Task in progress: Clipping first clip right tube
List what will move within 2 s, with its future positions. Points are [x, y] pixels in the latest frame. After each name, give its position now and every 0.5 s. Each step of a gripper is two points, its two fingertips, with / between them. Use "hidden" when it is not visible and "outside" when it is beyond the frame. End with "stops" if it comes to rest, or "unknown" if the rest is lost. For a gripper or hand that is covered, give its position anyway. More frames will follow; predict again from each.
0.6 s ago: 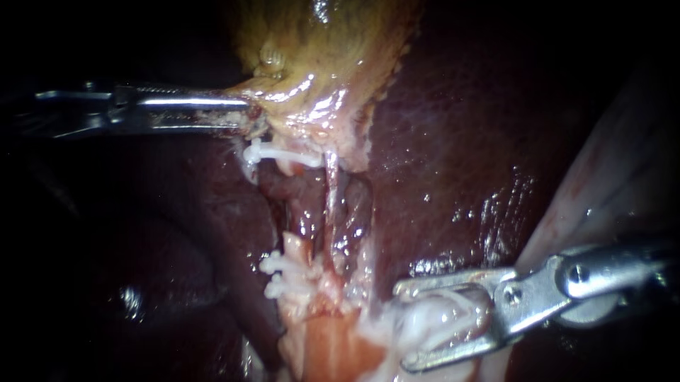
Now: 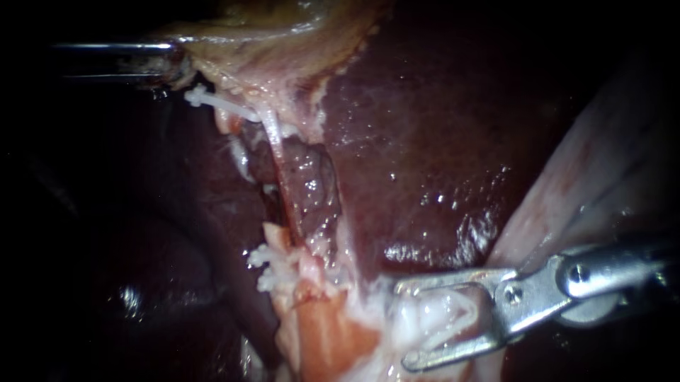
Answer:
white surgical clip: [446, 319] [418, 295] [361, 248] [310, 242] [295, 289]
left gripper: [192, 52]/[190, 77] [183, 51]/[181, 76] [180, 53]/[178, 79] stops
right gripper: [395, 284]/[406, 363] [369, 262]/[376, 337] [320, 219]/[317, 289] [270, 214]/[264, 283] [245, 265]/[253, 335]

